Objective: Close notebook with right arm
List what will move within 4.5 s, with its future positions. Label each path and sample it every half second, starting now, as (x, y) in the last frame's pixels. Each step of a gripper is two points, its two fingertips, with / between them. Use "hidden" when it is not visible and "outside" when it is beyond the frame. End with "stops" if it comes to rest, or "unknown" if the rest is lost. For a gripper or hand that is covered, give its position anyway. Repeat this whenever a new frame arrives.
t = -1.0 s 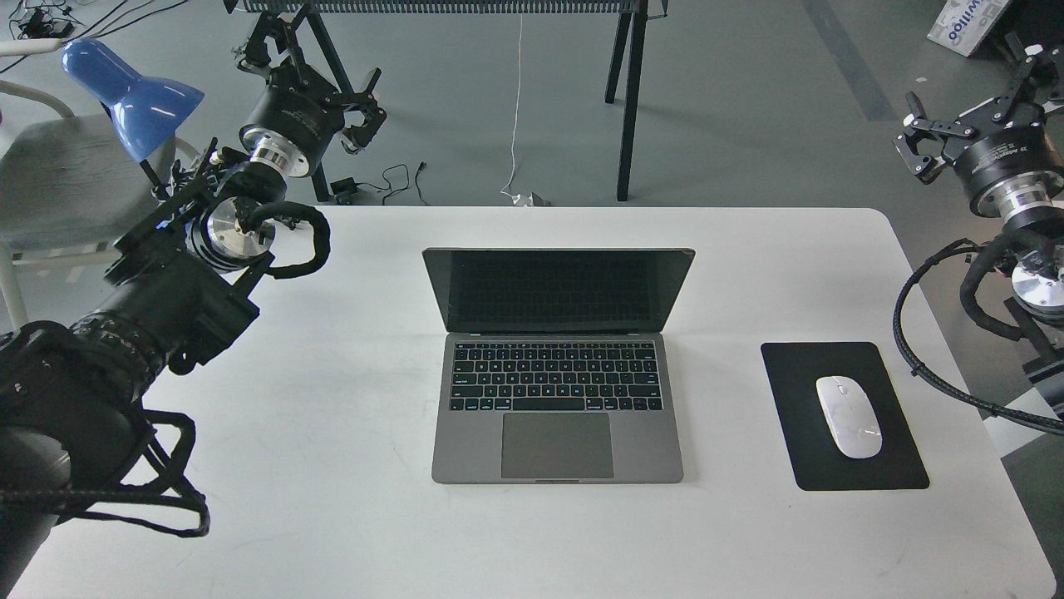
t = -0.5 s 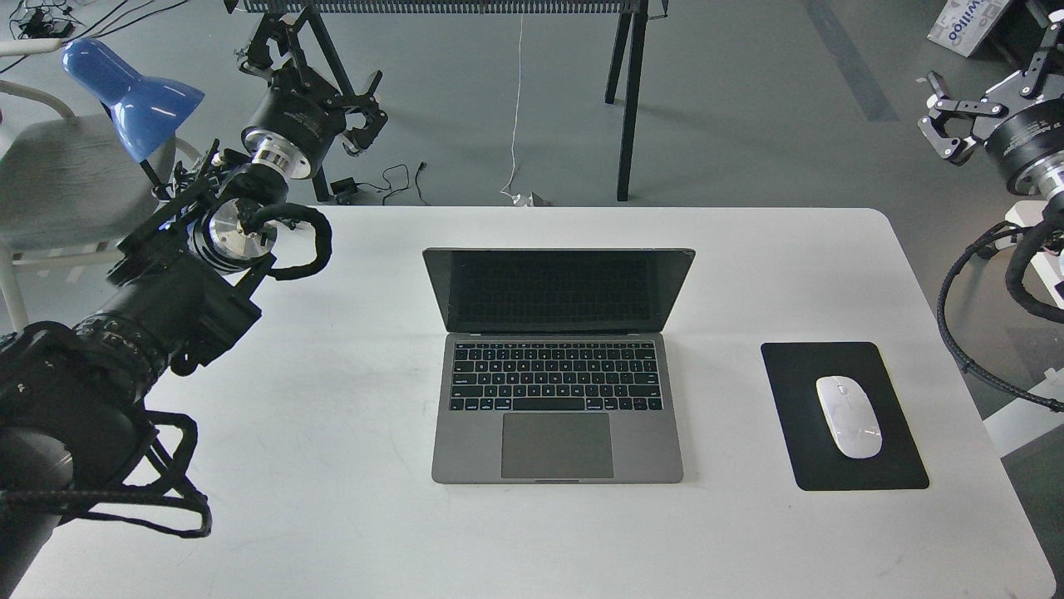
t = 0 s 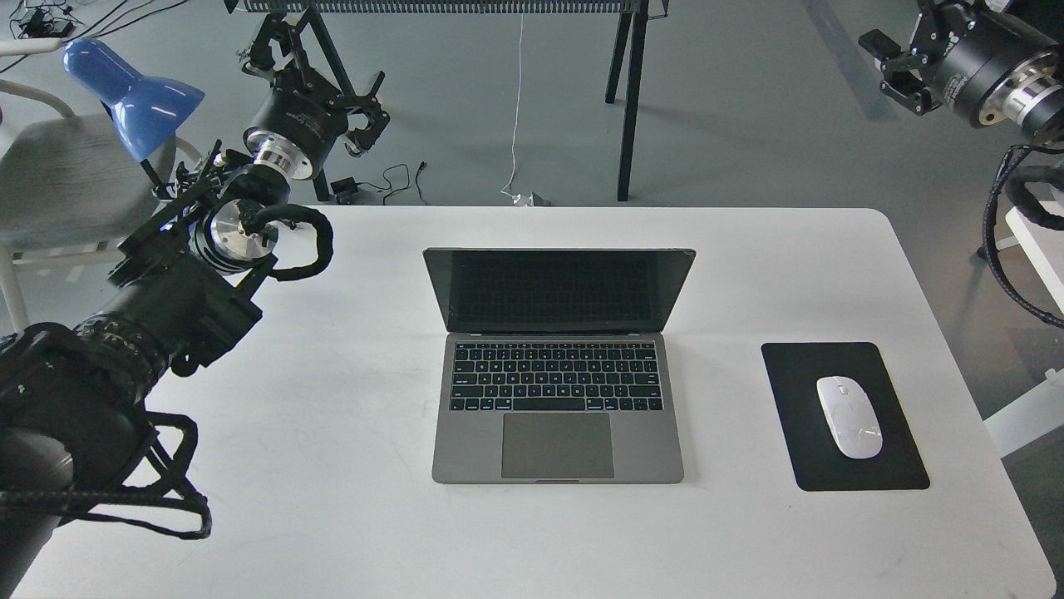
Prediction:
gray laptop: (557, 366) (557, 366) (557, 369) (557, 384) (557, 403) stops
robot's right gripper: outside/(866, 30) (666, 12)/(676, 81) (598, 116)/(604, 181) (609, 177)/(617, 240) (624, 247)/(632, 308) (622, 309)/(629, 369) (609, 359)/(620, 416) (610, 381)/(623, 437) (613, 387)/(626, 443) (687, 239)/(681, 301)

